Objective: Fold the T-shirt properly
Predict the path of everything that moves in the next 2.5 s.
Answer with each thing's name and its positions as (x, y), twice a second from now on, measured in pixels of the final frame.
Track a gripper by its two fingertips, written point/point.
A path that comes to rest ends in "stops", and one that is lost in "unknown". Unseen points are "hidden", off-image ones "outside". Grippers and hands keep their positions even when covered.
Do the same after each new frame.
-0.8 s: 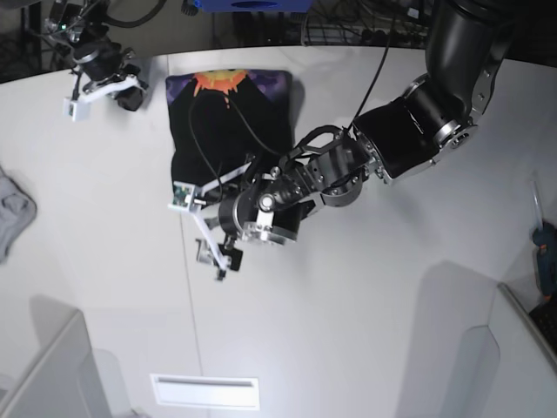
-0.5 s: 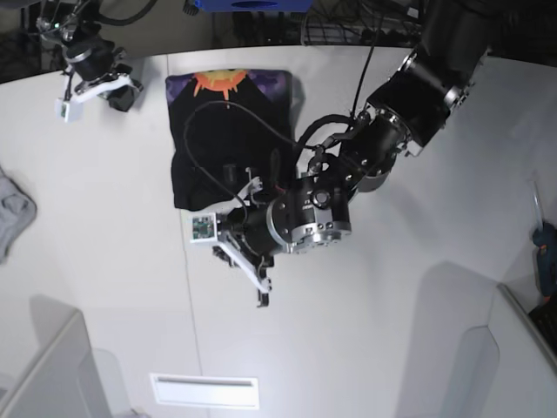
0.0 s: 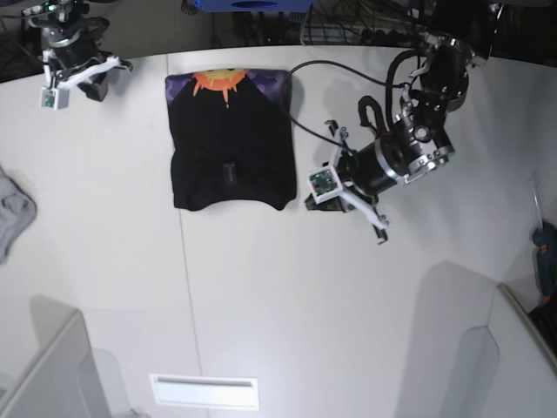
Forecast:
robot's left gripper: (313, 206)/(313, 206) (356, 110)/(356, 110) (350, 34)/(350, 34) outside outside outside
robot's right gripper: (95, 103)/(94, 103) (86, 76)/(86, 76) (83, 27)/(83, 27) outside outside outside

